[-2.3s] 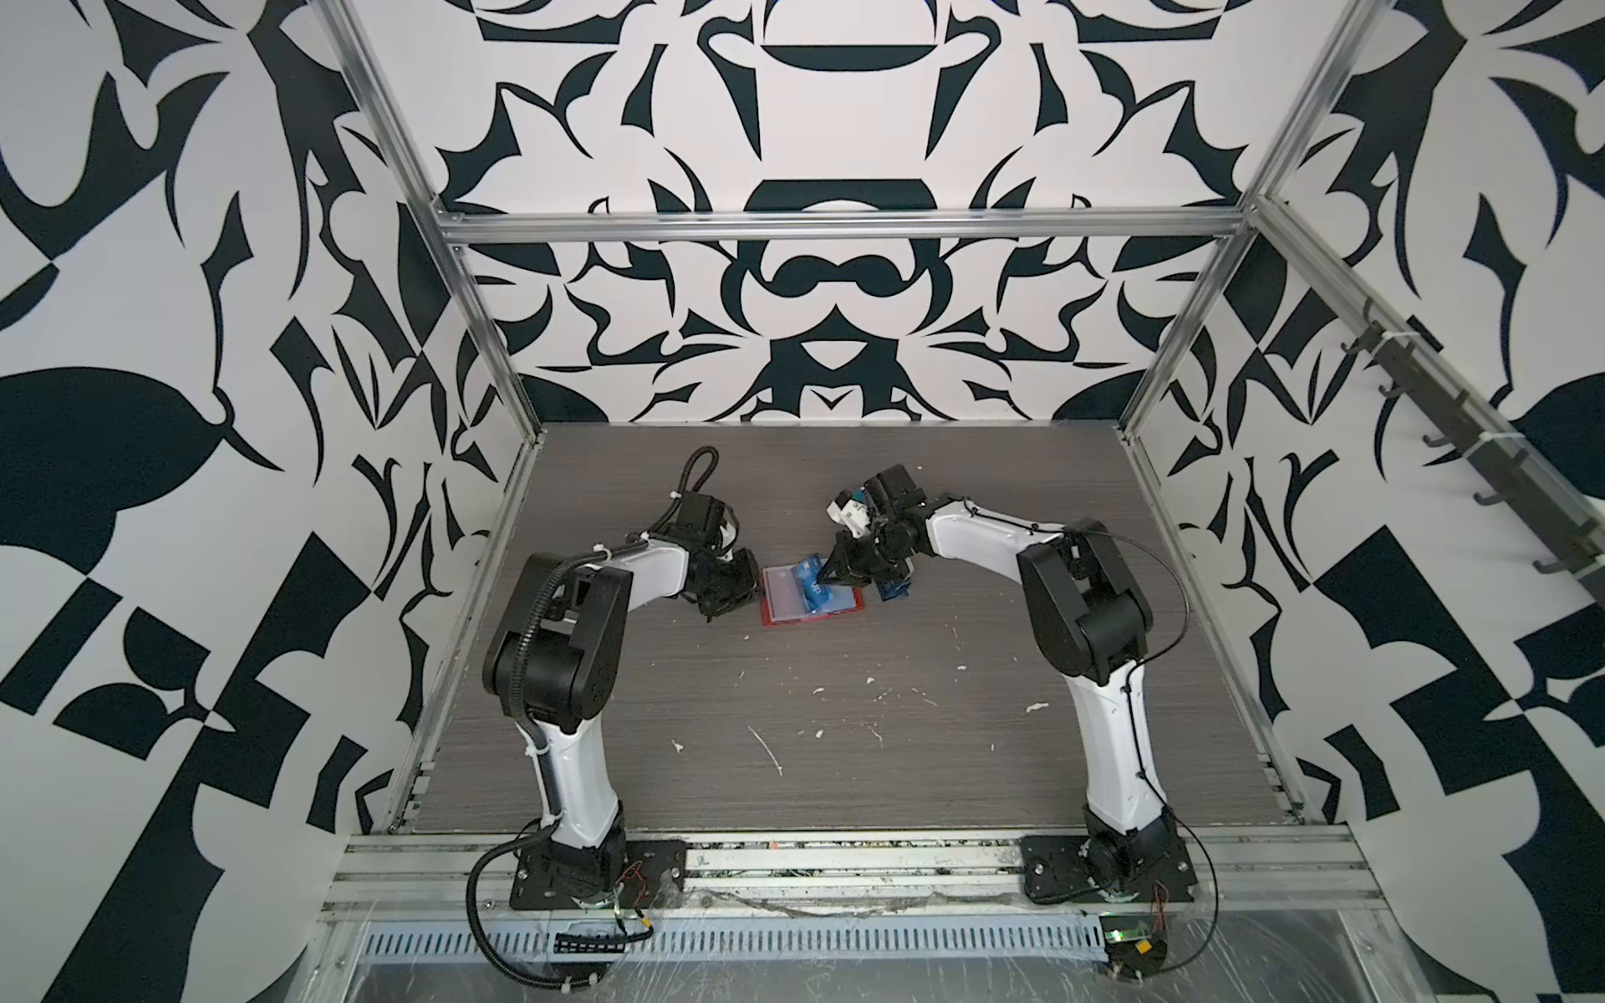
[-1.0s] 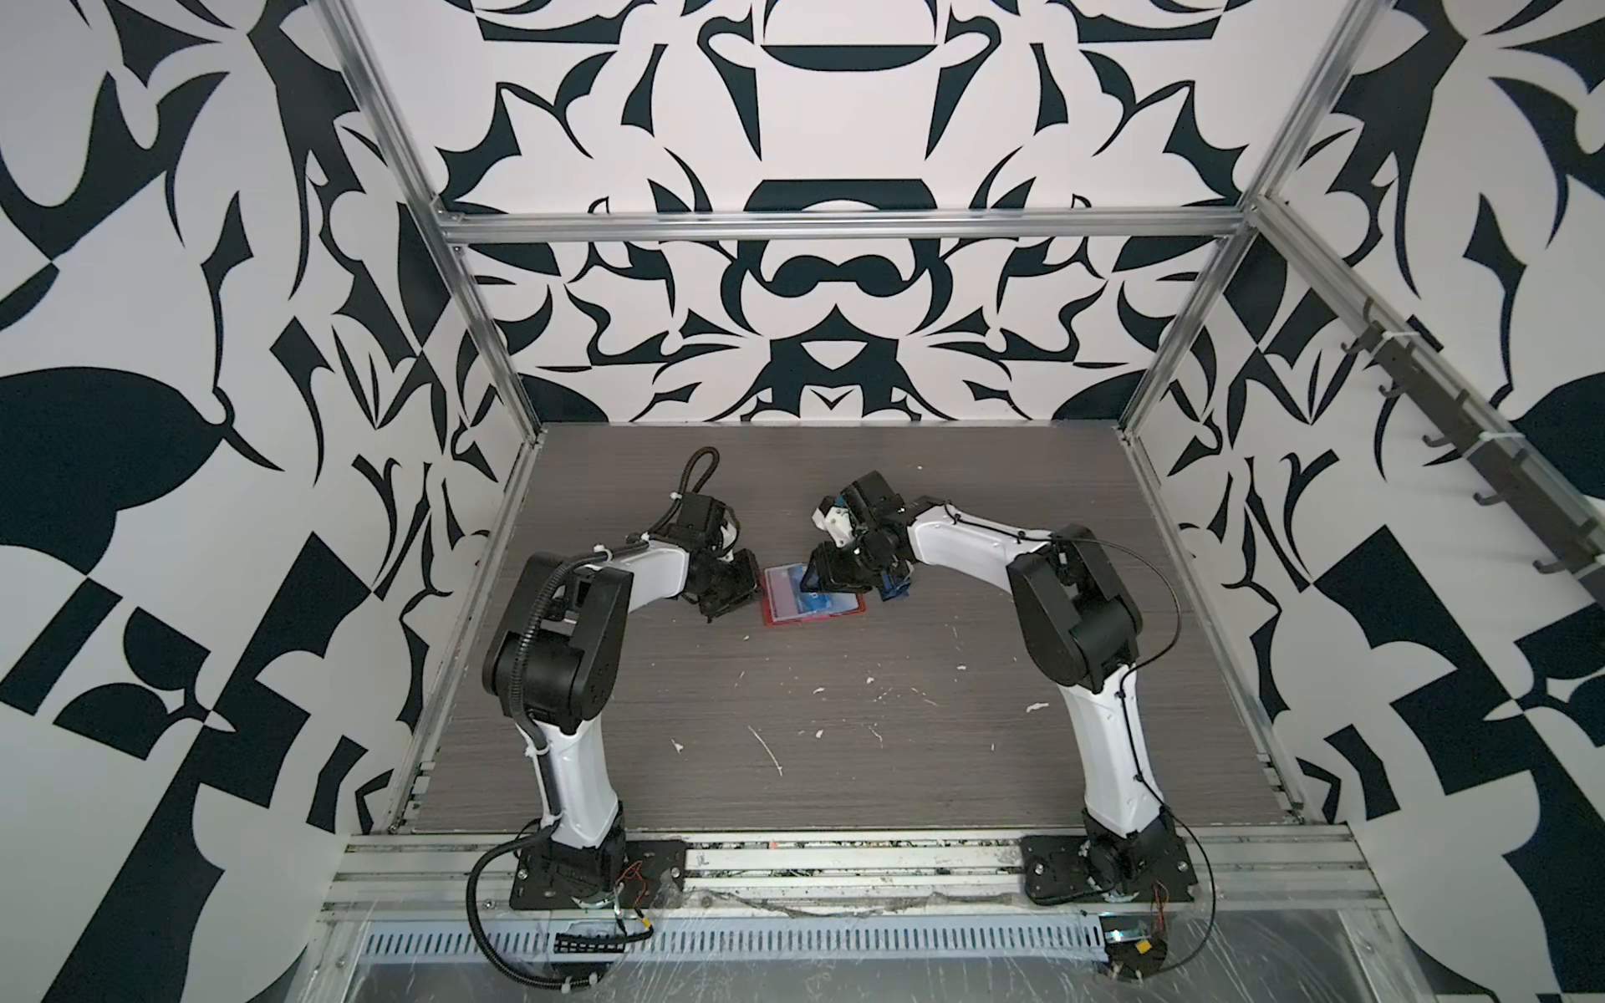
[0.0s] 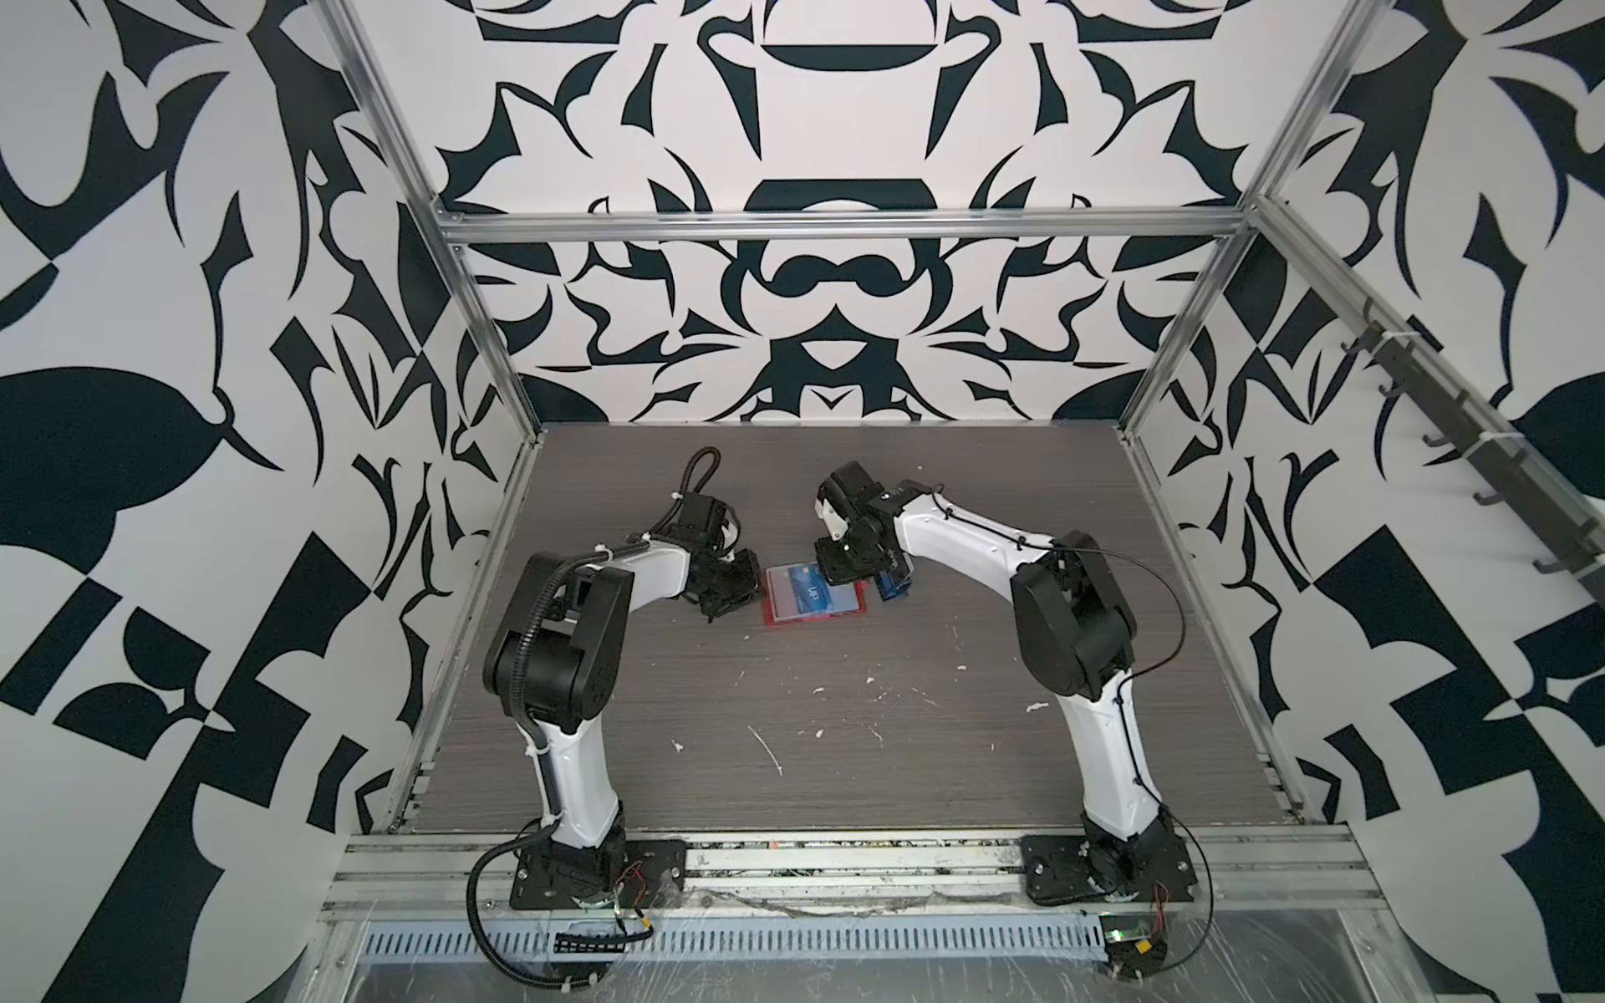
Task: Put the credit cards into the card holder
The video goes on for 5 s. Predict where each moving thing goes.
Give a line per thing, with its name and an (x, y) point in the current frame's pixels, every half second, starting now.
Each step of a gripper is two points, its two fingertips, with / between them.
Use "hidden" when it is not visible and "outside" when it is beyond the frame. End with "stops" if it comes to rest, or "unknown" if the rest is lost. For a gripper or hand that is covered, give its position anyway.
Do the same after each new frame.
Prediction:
blue credit card: (810, 589) (810, 589) (793, 592) (793, 592) (793, 592) (794, 593) (790, 600) (776, 610) stops

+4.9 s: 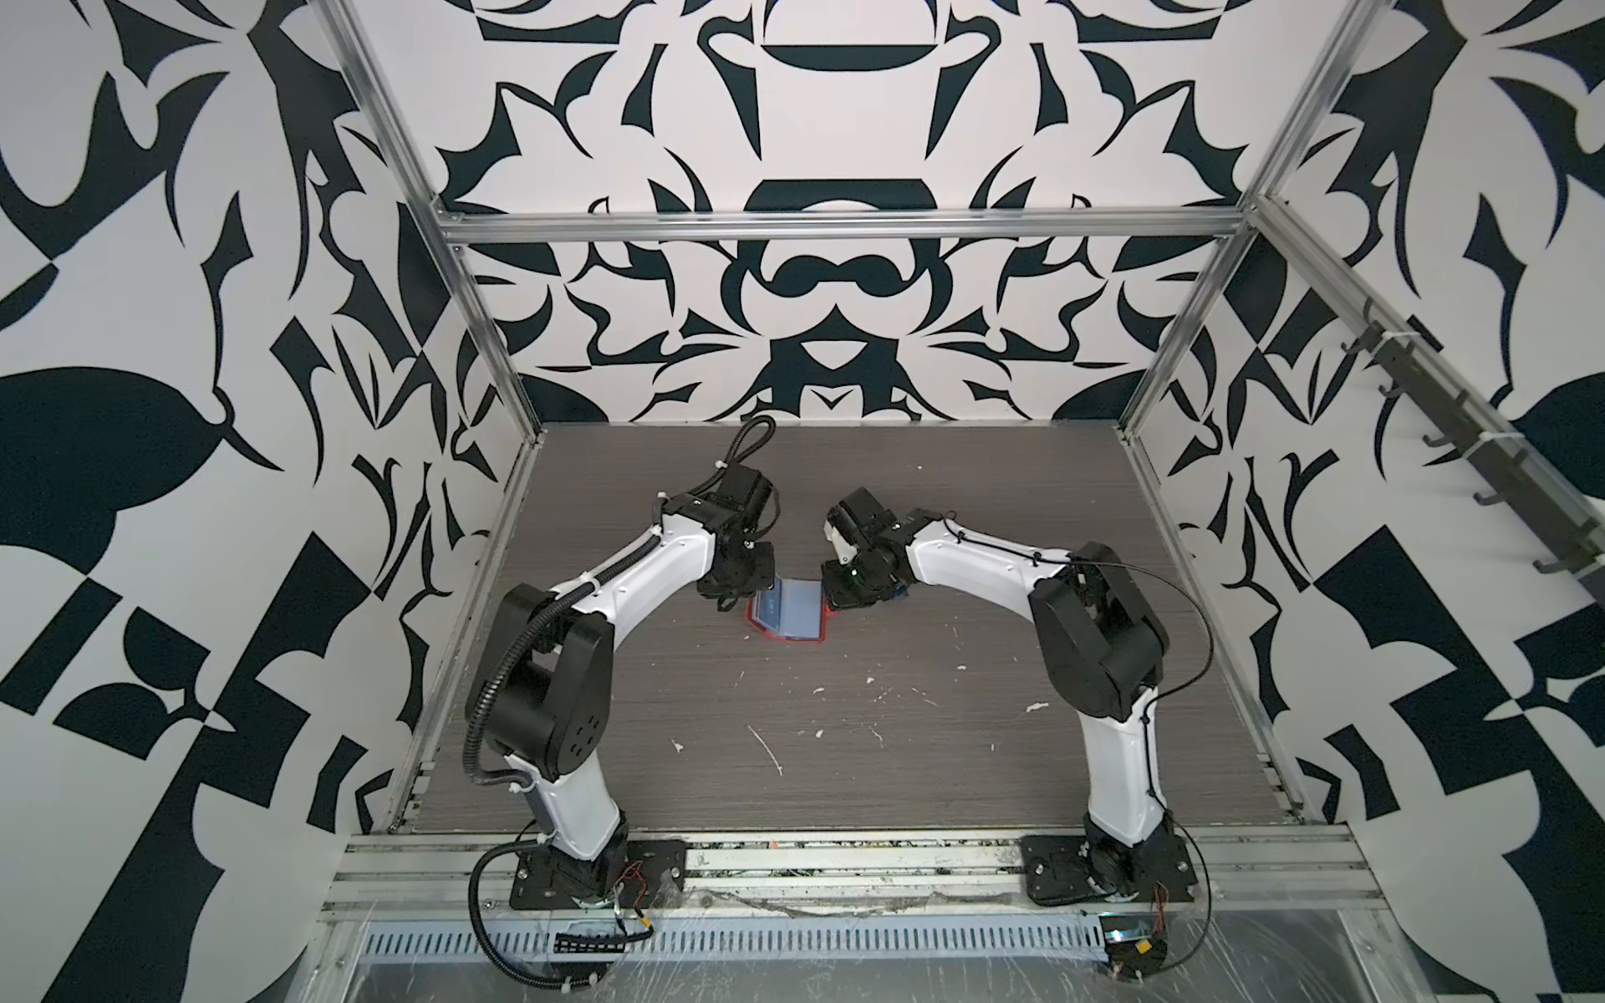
left gripper: (767, 587)/(760, 592) (802, 589)/(790, 592) (811, 597)/(800, 599) (811, 603)/(801, 607) (810, 600)/(801, 606) (810, 595)/(802, 603) (777, 594)/(771, 602) stops
right gripper: (828, 604)/(835, 609) (828, 604)/(835, 609) (827, 604)/(834, 609) (822, 600)/(830, 606) (816, 594)/(824, 601) (811, 592)/(821, 600) (806, 592)/(814, 599) (796, 590)/(804, 598) stops

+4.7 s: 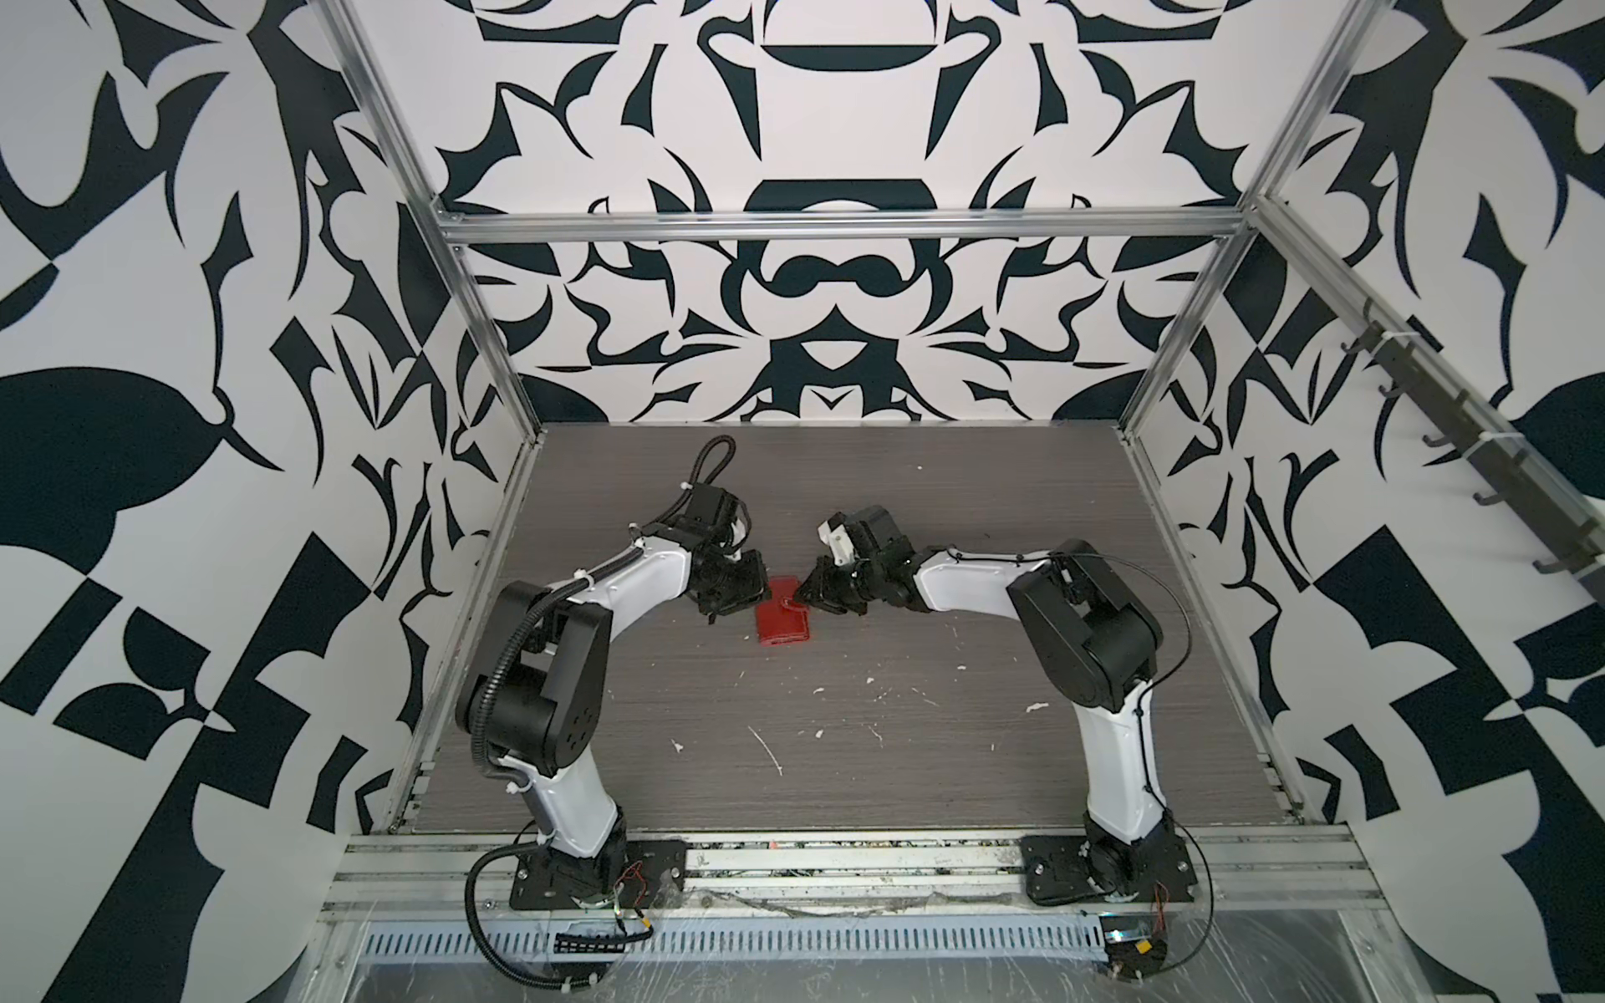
left gripper: (770, 592)/(762, 599) (777, 593)/(769, 600) (784, 594)/(776, 602) (785, 594)/(777, 602) (787, 594)/(779, 602) (794, 596)/(785, 603) (798, 601)/(786, 607) (791, 615)/(779, 618) (787, 622)/(775, 624) (773, 620)/(759, 624) (715, 599)/(698, 601)
right gripper: (790, 597)/(798, 604) (791, 597)/(799, 604) (792, 597)/(800, 604) (793, 597)/(800, 604) (793, 597)/(800, 604) (794, 597)/(802, 604) (798, 597)/(805, 604) (809, 589)/(817, 598) (819, 579)/(826, 589) (858, 573)/(870, 583) (943, 577)/(957, 585)

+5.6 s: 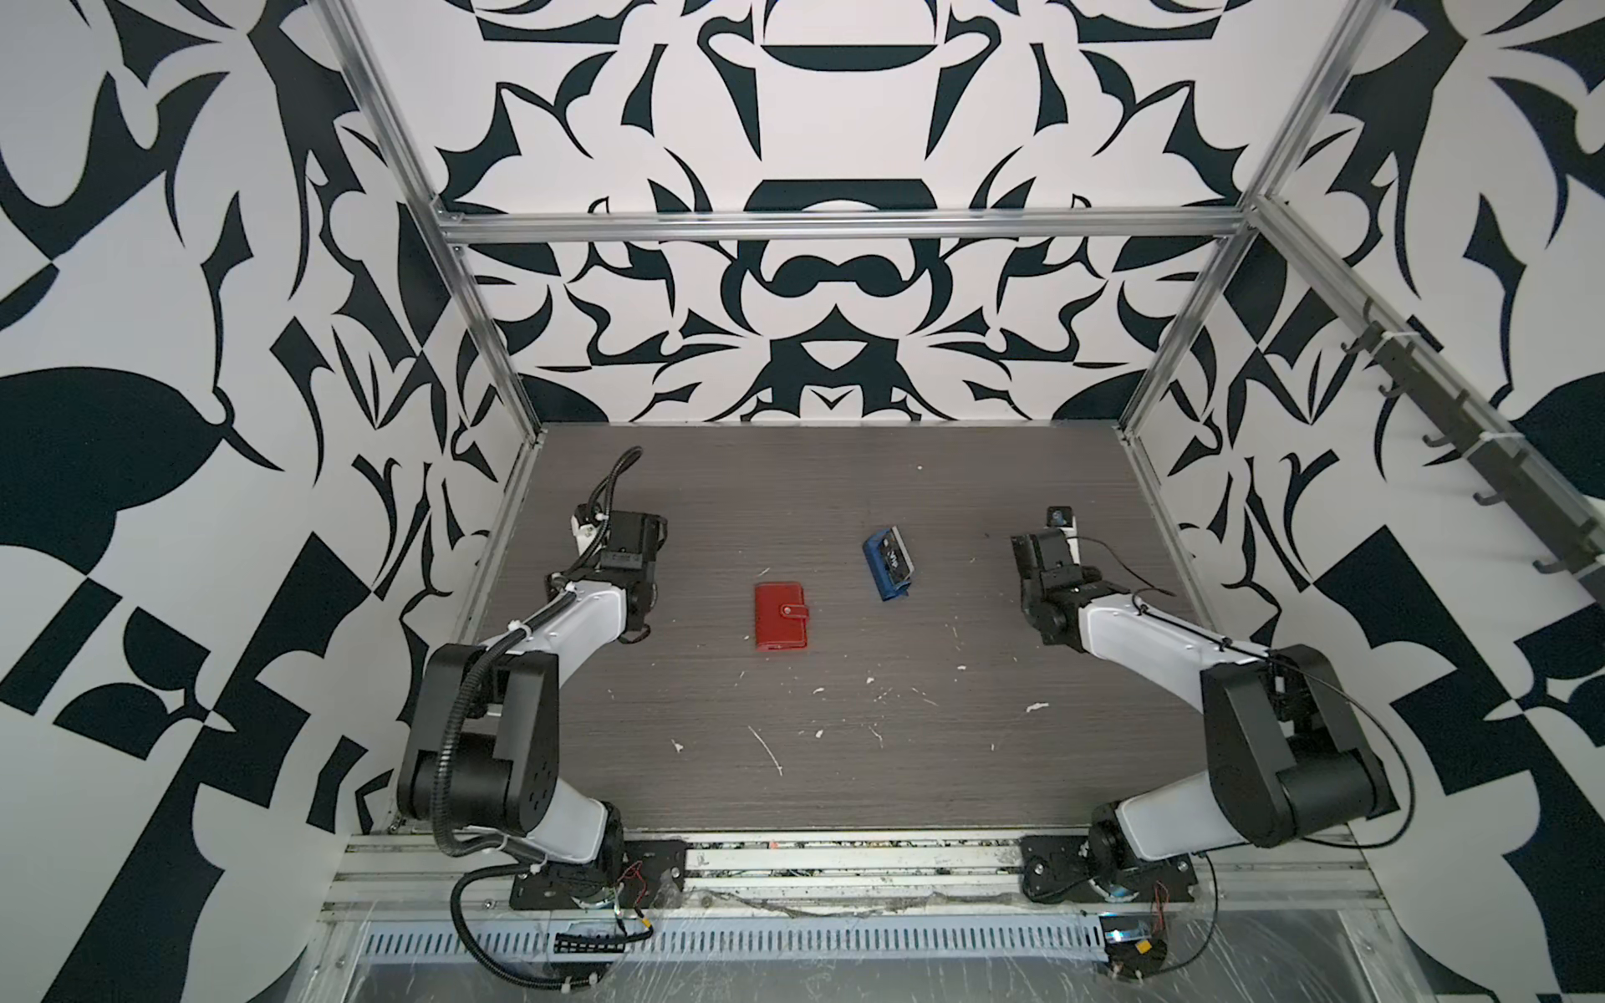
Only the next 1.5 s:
left gripper: (647, 609)/(629, 609) (639, 604)/(617, 609) (644, 571)/(619, 579) (641, 564)/(614, 571)
right gripper: (1023, 609)/(1041, 617) (1031, 614)/(1053, 619) (1028, 586)/(1053, 591) (1021, 577)/(1048, 582)

